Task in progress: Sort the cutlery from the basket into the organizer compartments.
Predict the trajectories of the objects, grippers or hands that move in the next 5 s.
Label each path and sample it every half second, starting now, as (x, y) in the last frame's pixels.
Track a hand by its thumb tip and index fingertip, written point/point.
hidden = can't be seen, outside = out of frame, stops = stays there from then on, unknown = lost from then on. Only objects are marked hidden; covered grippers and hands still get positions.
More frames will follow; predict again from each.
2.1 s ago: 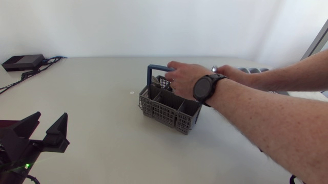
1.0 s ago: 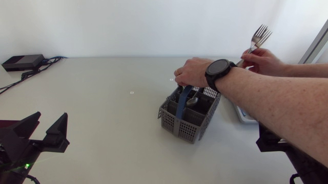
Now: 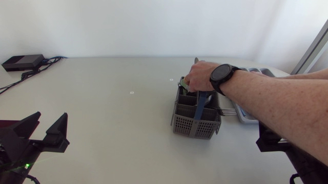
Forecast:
grey cutlery basket with blue handle: (197, 105) (199, 105) (199, 105) (177, 94) (163, 85) (186, 84) (191, 84) (191, 84) (188, 83) (184, 80) (179, 77)
grey cutlery organizer tray: (263, 94) (263, 94) (263, 94) (263, 94) (263, 94) (263, 94) (271, 100) stops
metal forks: (217, 111) (219, 111) (219, 111) hidden hidden (218, 85) (219, 85) (219, 85) (214, 82) (207, 78) (200, 73)
blue utensil: (239, 101) (242, 103) (213, 101) (190, 92) (171, 83) (166, 82) (166, 81) (166, 81) (166, 81) (167, 79) (169, 78)
hand on the left: (200, 75)/(191, 76) (203, 76)/(193, 76) (203, 74)/(193, 75) (179, 63)/(170, 63) (163, 54)/(154, 54) (180, 54)/(171, 53) (189, 54)/(180, 51) (192, 55)/(182, 52) (188, 54)/(179, 52) (181, 53)/(171, 51) (173, 51)/(164, 49)
hand on the right: (242, 84)/(236, 82) (240, 91)/(234, 87) (224, 79)/(218, 75) (272, 104)/(266, 98) (310, 123)/(303, 117) (307, 121)/(297, 114) (302, 109)/(301, 104) outside outside outside (314, 124)/(307, 118)

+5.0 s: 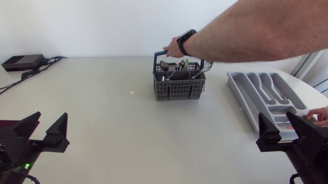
grey cutlery basket with blue handle: (179, 77) (179, 77) (171, 77) stops
grey cutlery organizer tray: (273, 102) (265, 98) stops
blue utensil: (169, 78) (169, 78) (148, 71) stops

